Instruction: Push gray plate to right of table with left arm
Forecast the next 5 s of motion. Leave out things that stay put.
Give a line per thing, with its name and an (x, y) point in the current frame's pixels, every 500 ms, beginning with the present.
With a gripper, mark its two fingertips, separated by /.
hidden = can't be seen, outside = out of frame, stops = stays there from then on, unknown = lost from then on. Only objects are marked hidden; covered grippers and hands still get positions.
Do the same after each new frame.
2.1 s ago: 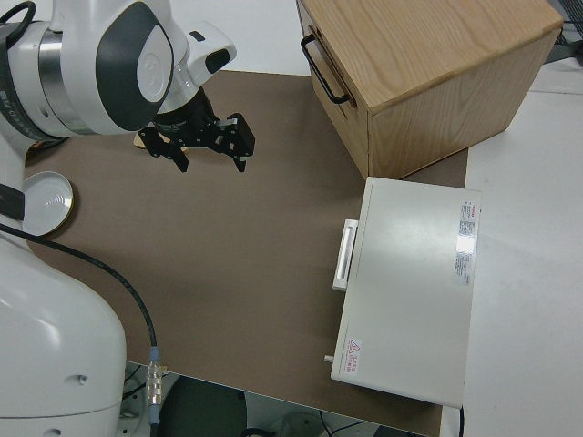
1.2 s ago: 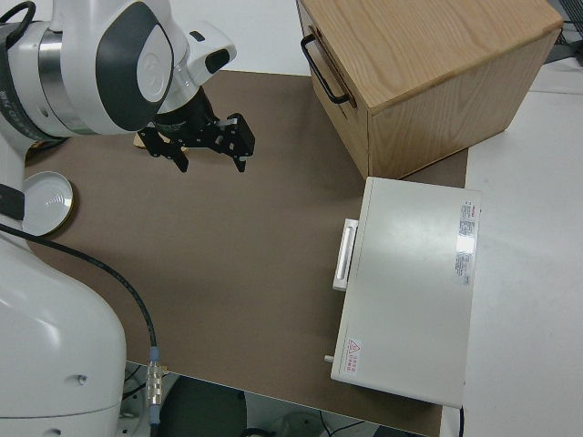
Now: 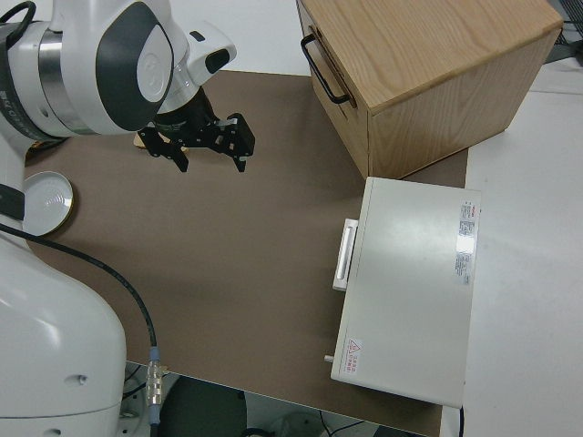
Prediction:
left gripper: outside outside outside outside (7, 203)/(9, 199) (10, 204)/(12, 200) (13, 205)/(15, 202) (15, 206)/(17, 202) (17, 207)/(19, 203) (20, 207)/(22, 204) (24, 208)/(26, 204)

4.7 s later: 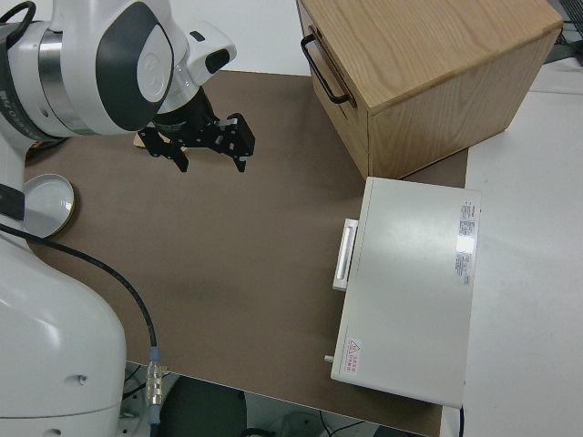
gray plate: (44, 207) (50, 208) (55, 209) (65, 210) (83, 213) (103, 219) (124, 223) (146, 228) (166, 235) (186, 243) (200, 247)
left gripper: (21, 208)/(23, 204) (26, 209)/(28, 205) (31, 210)/(33, 206) (40, 212)/(42, 208) (58, 216)/(60, 211) (77, 222)/(79, 217) (97, 228)/(99, 222) (117, 233)/(118, 228) (137, 240)/(138, 235) (155, 248)/(156, 243) (169, 253)/(170, 247)

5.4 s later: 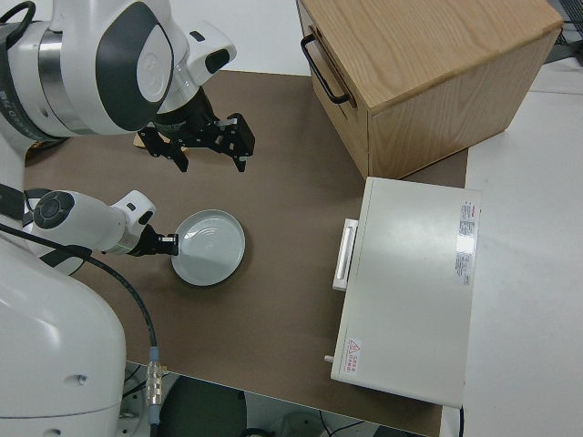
left gripper: (177, 254)/(178, 249) (186, 252)/(186, 246) (191, 250)/(190, 243) (183, 245)/(183, 237) (153, 226)/(154, 218) (110, 208)/(112, 201) (66, 190)/(68, 184) outside outside outside outside

